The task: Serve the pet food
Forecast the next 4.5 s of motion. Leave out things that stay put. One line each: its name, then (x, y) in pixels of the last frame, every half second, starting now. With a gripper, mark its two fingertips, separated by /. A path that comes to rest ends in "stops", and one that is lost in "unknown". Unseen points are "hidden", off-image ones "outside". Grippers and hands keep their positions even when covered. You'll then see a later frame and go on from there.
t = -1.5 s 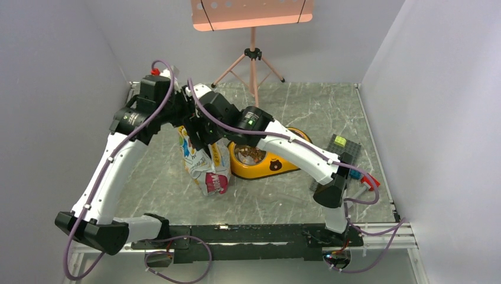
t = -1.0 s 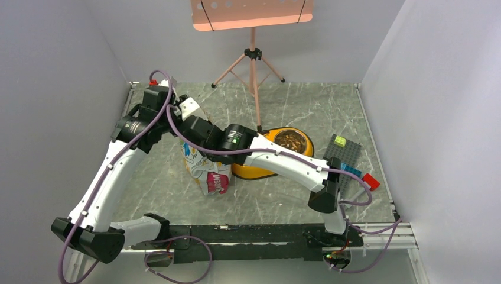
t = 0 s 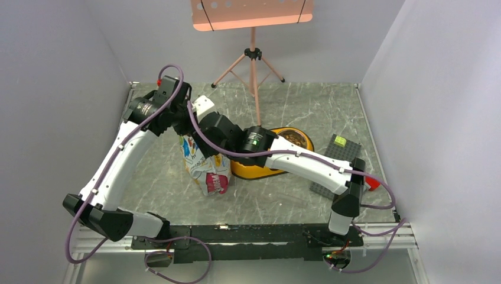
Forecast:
robot's left gripper: (201, 128)/(201, 128) (199, 128)/(199, 128) (198, 129)/(198, 129) (197, 130)/(197, 130) (196, 133)/(196, 133) (194, 132)/(194, 132) (193, 130)/(193, 130) (183, 116)/(190, 112) (170, 108)/(188, 99) (107, 92)/(134, 79)
robot's right gripper: (201, 143)/(213, 135) (201, 135)/(201, 135) (199, 140)/(204, 137) (205, 144)/(205, 144) (205, 149)/(205, 148) (210, 155)/(210, 155) (216, 159)/(216, 159) (210, 174)/(223, 160) (215, 161)/(235, 143) (288, 103)/(321, 99)

